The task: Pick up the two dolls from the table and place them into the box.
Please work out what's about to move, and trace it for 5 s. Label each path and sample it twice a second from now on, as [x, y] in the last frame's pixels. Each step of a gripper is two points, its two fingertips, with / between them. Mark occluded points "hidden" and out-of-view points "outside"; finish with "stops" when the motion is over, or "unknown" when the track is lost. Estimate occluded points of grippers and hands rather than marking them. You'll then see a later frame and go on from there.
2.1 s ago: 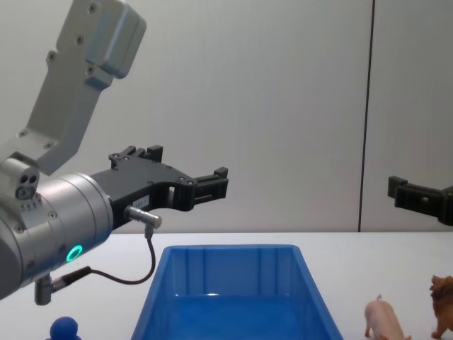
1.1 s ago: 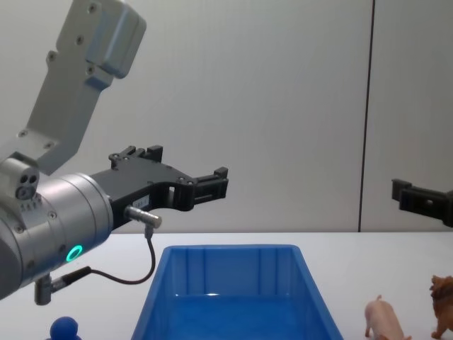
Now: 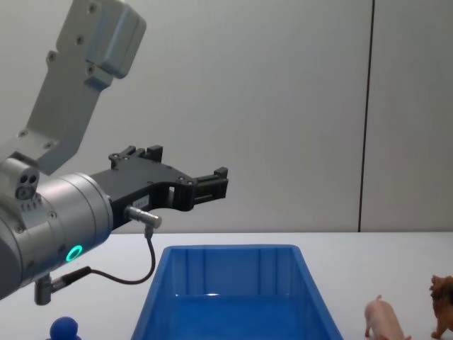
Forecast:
brown toy lion: [452, 314] [452, 314] [452, 314] [446, 307] [434, 250] [380, 193] [297, 254] [214, 339] stops
right gripper: outside [449, 335]/[452, 316] [446, 339]/[452, 323] [452, 326]/[452, 317] [437, 265]/[452, 256] [382, 208]/[409, 200] [298, 215]/[323, 206] [266, 229]/[311, 212] [307, 231]/[360, 212] [352, 262]/[410, 243] [367, 316]/[425, 296]

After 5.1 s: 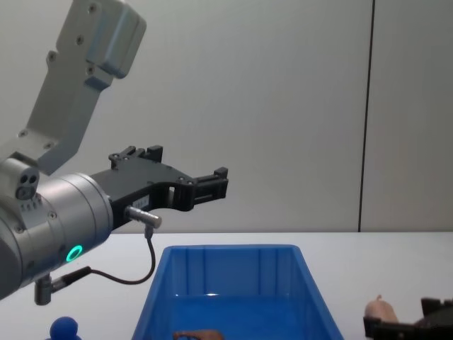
brown toy lion: [214, 339] [214, 339] [214, 339] [214, 339] [214, 339] [211, 339] [206, 339] [201, 339] stops
pink toy pig: [385, 324] [385, 324] [379, 313] [372, 264] [322, 226] [246, 304] [231, 313] [215, 322] stops
left gripper: [156, 154]/[222, 178] [156, 154]/[222, 178] [156, 154]/[222, 178] [156, 154]/[222, 178] [156, 154]/[222, 178] [156, 154]/[222, 178] [156, 154]/[222, 178] [156, 154]/[222, 178] [135, 163]/[200, 189] [87, 192]/[154, 218] [46, 243]/[114, 265]
right gripper: [370, 327]/[428, 307] [371, 338]/[417, 324] [381, 326]/[406, 318] [373, 276]/[399, 268] [331, 216]/[358, 208] [283, 208]/[318, 198] [302, 211]/[346, 196] [321, 215]/[373, 193] [332, 216]/[385, 193] [337, 217]/[389, 193] [338, 217]/[391, 193]

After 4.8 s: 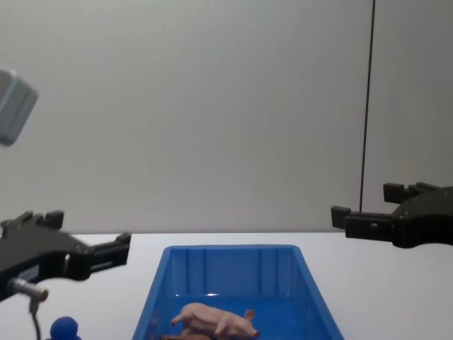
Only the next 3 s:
blue round-headed toy: [64, 336] [64, 336] [64, 336] [64, 335] [64, 330] [94, 271] [174, 222]
left gripper: [56, 220]/[124, 244] [36, 274]/[103, 294] [35, 309]/[99, 327] [42, 323]/[95, 338] [52, 326]/[87, 336] [84, 266]/[113, 273] [166, 212]/[196, 221]

